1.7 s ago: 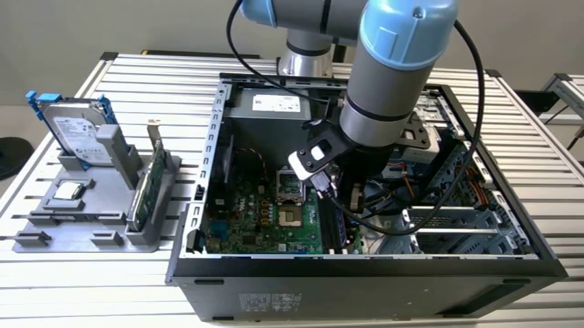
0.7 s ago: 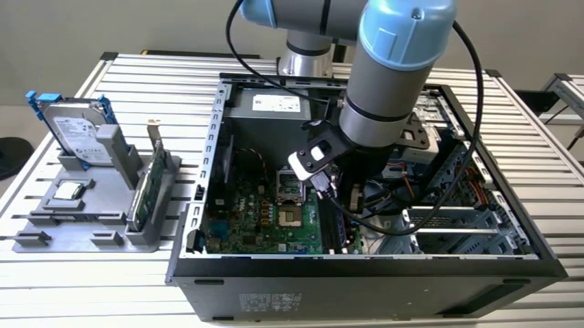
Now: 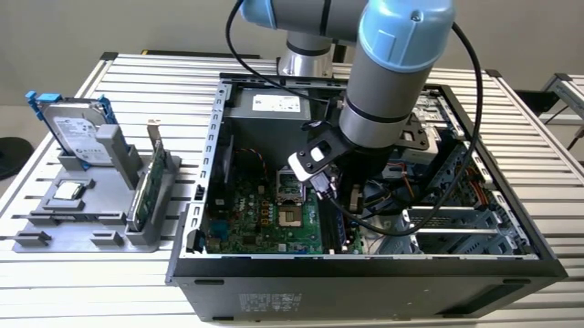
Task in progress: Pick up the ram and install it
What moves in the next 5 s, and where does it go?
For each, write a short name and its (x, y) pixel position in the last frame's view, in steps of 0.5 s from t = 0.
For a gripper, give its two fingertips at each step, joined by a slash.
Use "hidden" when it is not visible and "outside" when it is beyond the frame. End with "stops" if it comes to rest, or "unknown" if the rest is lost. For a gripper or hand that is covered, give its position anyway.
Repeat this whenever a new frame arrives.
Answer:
gripper: (342, 207)/(342, 207) (343, 205)/(343, 205) (344, 201)/(344, 201) (345, 198)/(345, 198) (346, 195)/(346, 195) (347, 192)/(347, 192) (348, 190)/(348, 190) (349, 187)/(349, 187) stops

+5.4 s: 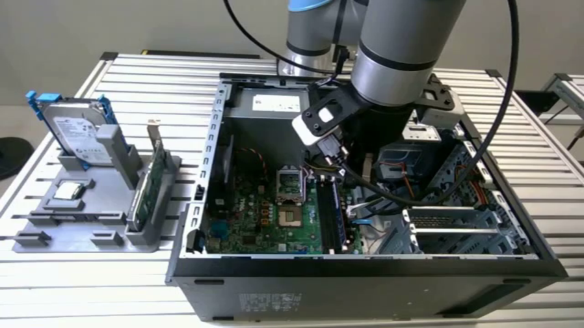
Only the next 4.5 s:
gripper: (350, 185)/(350, 185) (350, 184)/(350, 184) (350, 184)/(350, 184) (350, 183)/(350, 183) (350, 183)/(350, 183) (351, 180)/(351, 180) (352, 179)/(352, 179) (352, 178)/(352, 178) (352, 177)/(352, 177) (354, 172)/(354, 172)

